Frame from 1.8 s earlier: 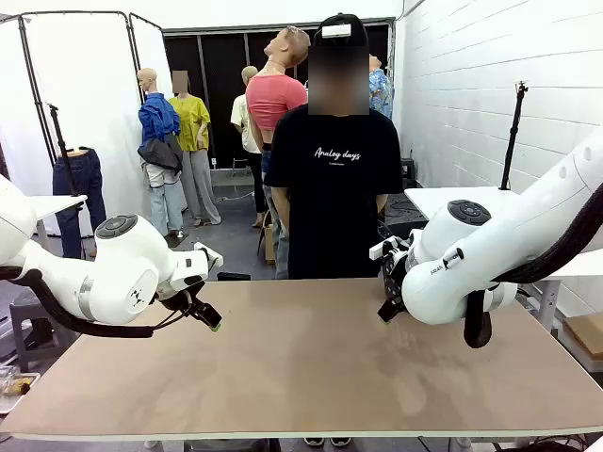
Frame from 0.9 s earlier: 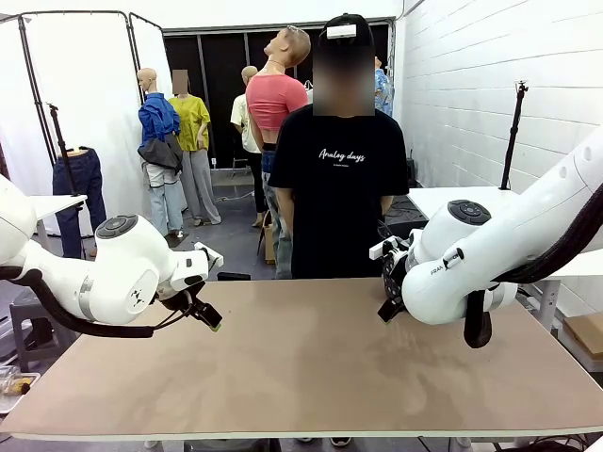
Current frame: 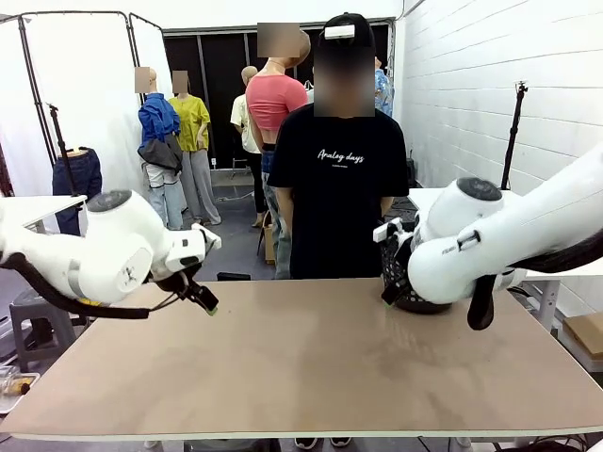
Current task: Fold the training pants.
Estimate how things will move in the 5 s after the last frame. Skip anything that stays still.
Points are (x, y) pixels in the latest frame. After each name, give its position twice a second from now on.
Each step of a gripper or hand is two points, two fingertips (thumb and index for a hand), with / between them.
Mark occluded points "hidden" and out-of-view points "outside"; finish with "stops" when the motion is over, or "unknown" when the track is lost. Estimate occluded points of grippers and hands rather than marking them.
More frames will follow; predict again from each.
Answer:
gray training pants: hidden (427, 262) (427, 262) (427, 262) (427, 262) (427, 263) (428, 265) (426, 243) (417, 169) (360, 175) (303, 180)
hand on the left: outside outside (285, 282)/(281, 290) (291, 276)/(285, 284) (343, 228)/(345, 232) (404, 228)/(405, 233) (430, 259)/(424, 267) (441, 229)/(436, 240) (380, 121)/(385, 139) (331, 134)/(331, 146) (283, 148)/(276, 153)
hand on the right: outside outside outside outside outside outside (379, 273)/(383, 282) (381, 273)/(385, 282) outside outside (309, 189)/(304, 200)
robot's left gripper: (214, 315)/(188, 300) (206, 280)/(179, 265) (202, 262)/(174, 247) stops
robot's right gripper: (413, 290)/(387, 308) (422, 258)/(395, 275) (429, 229)/(401, 247) stops

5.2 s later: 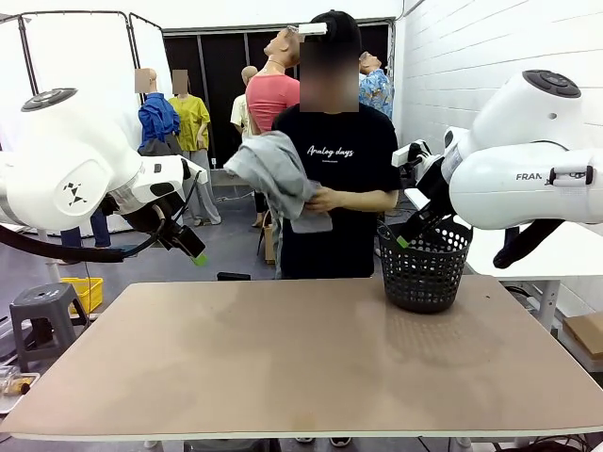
gray training pants: (280, 183) (287, 210) (295, 237) (298, 256) (301, 275) (301, 286) (302, 273) (303, 261) (303, 249) (303, 239) (302, 230)
hand on the left: (264, 153)/(254, 156) (280, 175)/(277, 178) (296, 197)/(301, 201) (283, 187)/(285, 194) (270, 177)/(269, 186) (253, 182)/(253, 195) (252, 163)/(254, 175) (252, 145)/(254, 156) (251, 127)/(255, 136) (251, 113)/(259, 114) (251, 99)/(263, 92)
hand on the right: (309, 189)/(304, 200) (307, 175)/(301, 181) (305, 161)/(298, 162) (327, 166)/(320, 173) (350, 171)/(342, 184) (351, 182)/(343, 193) (351, 159)/(345, 171) (351, 137)/(347, 149) (348, 117)/(345, 129) (334, 107)/(330, 118) (319, 97)/(314, 106)

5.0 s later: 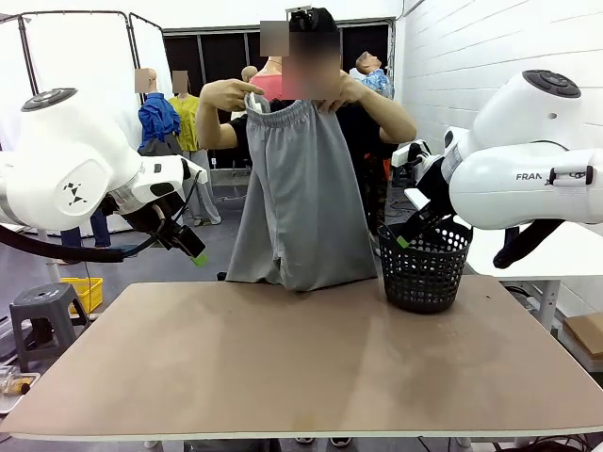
gray training pants: (302, 230) (311, 231) (317, 232) (318, 232) (309, 235) (301, 231) (294, 228) (296, 234) (297, 260) (287, 256) (282, 235)
hand on the left: (251, 99)/(263, 92) (276, 103)/(286, 102) (289, 109)/(297, 109) (269, 110)/(270, 128) (300, 111)/(305, 121) (288, 100)/(293, 110) (277, 90)/(283, 102) (301, 106)/(306, 117) (284, 147)/(288, 157) (278, 149)/(283, 162) (281, 125)/(286, 141)
hand on the right: (319, 97)/(314, 106) (315, 105)/(308, 117) (316, 109)/(309, 121) (328, 109)/(319, 120) (316, 109)/(307, 118) (328, 191)/(323, 202) (340, 253)/(339, 266) (342, 182)/(338, 190) (320, 160)/(309, 173) (310, 156)/(300, 170) (352, 187)/(353, 202)

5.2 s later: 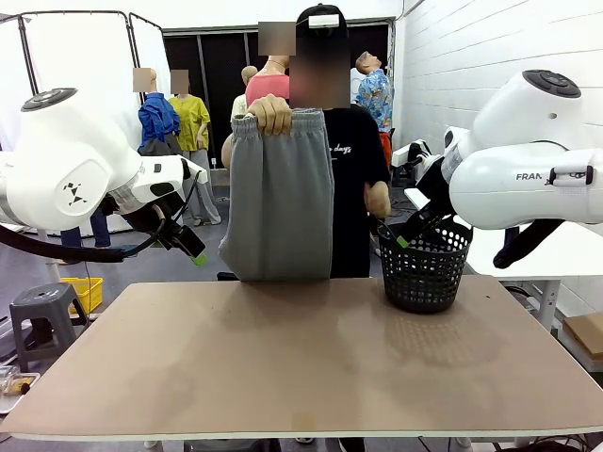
gray training pants: (280, 226) (301, 215) (305, 217) (300, 221) (301, 224) (301, 225) (300, 227) (301, 230) (301, 232) stops
hand on the left: (283, 115)/(287, 133) (303, 107)/(307, 127) (310, 117)/(313, 138) (305, 125)/(306, 146) (307, 130)/(308, 151) (308, 133)/(309, 153) (307, 135)/(308, 156) (308, 138)/(309, 158) (309, 142)/(310, 161) (309, 145)/(310, 164) (309, 148)/(310, 167)
hand on the right: (368, 200)/(374, 215) (376, 232)/(381, 243) (381, 235)/(385, 246) (380, 236)/(384, 248) (376, 235)/(380, 248) (373, 235)/(377, 249) stops
robot's left gripper: (201, 261)/(173, 246) (201, 261)/(173, 246) (201, 261)/(173, 246) (201, 261)/(173, 246) (198, 263)/(175, 244) (174, 266)/(169, 240) (170, 276)/(178, 252) (166, 277)/(174, 253) (189, 269)/(195, 243) (209, 268)/(216, 243) (226, 259)/(232, 235)
robot's right gripper: (430, 224)/(402, 243) (430, 224)/(402, 243) (430, 224)/(402, 243) (430, 224)/(402, 243) (428, 219)/(404, 241) (429, 215)/(425, 244) (430, 216)/(431, 245) (424, 218)/(425, 247) (405, 226)/(408, 253) (387, 225)/(390, 251) (367, 221)/(371, 246)

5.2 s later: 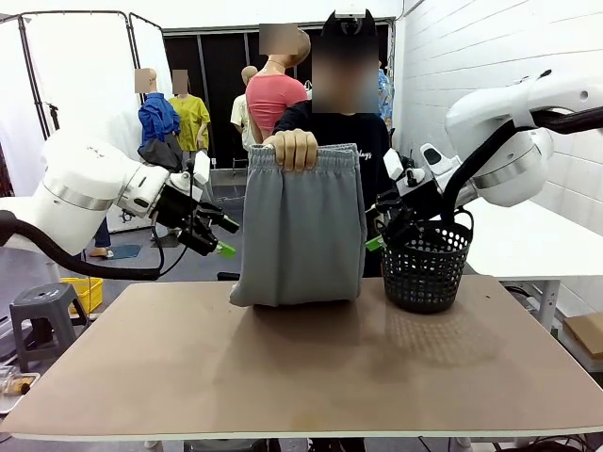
hand on the left: (309, 149)/(310, 169) (311, 150)/(312, 169) (312, 150)/(314, 169) (314, 152)/(316, 172) (314, 155)/(315, 175) (315, 153)/(315, 173) (312, 153)/(312, 172) (309, 153)/(310, 174) (309, 153)/(311, 174) (309, 153)/(315, 168) (307, 152)/(322, 154)
robot's left gripper: (233, 254)/(238, 230) (248, 246)/(250, 222) (255, 236)/(257, 212) (265, 225)/(267, 203) (262, 210)/(261, 186) (250, 199)/(246, 173) (261, 217)/(257, 194) (274, 215)/(274, 194) (281, 212)/(281, 201) (284, 206)/(284, 205) (283, 206)/(283, 206)
robot's right gripper: (362, 221)/(366, 246) (351, 213)/(355, 238) (340, 210)/(346, 235) (331, 204)/(339, 228) (330, 201)/(339, 222) (328, 199)/(338, 220) (325, 198)/(334, 219) (320, 192)/(325, 212) (319, 194)/(322, 203) (319, 200)/(320, 201) (319, 203)/(320, 204)

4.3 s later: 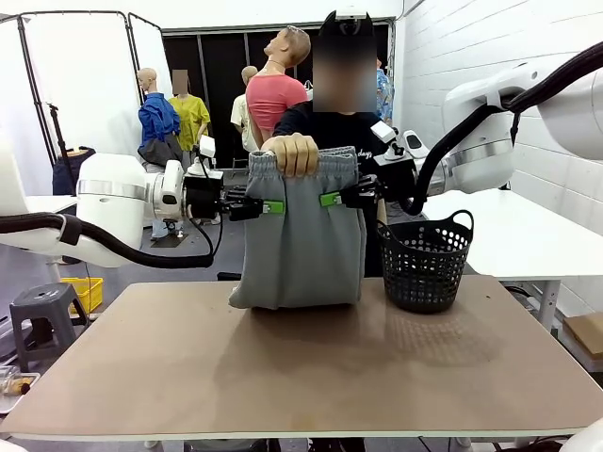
hand on the left: (310, 153)/(312, 173) (308, 153)/(319, 160) (306, 152)/(326, 146) outside outside outside outside outside (257, 263)/(258, 277) (257, 262)/(258, 275) (258, 251)/(261, 263)
hand on the right: (381, 236)/(385, 249) (381, 237)/(386, 250) (382, 238)/(386, 250) (373, 247)/(376, 259) (365, 255)/(365, 268) (356, 264)/(354, 277) (354, 263)/(352, 277) (353, 263)/(350, 276) (352, 262)/(349, 276) (352, 261)/(350, 274) (351, 249)/(348, 262)

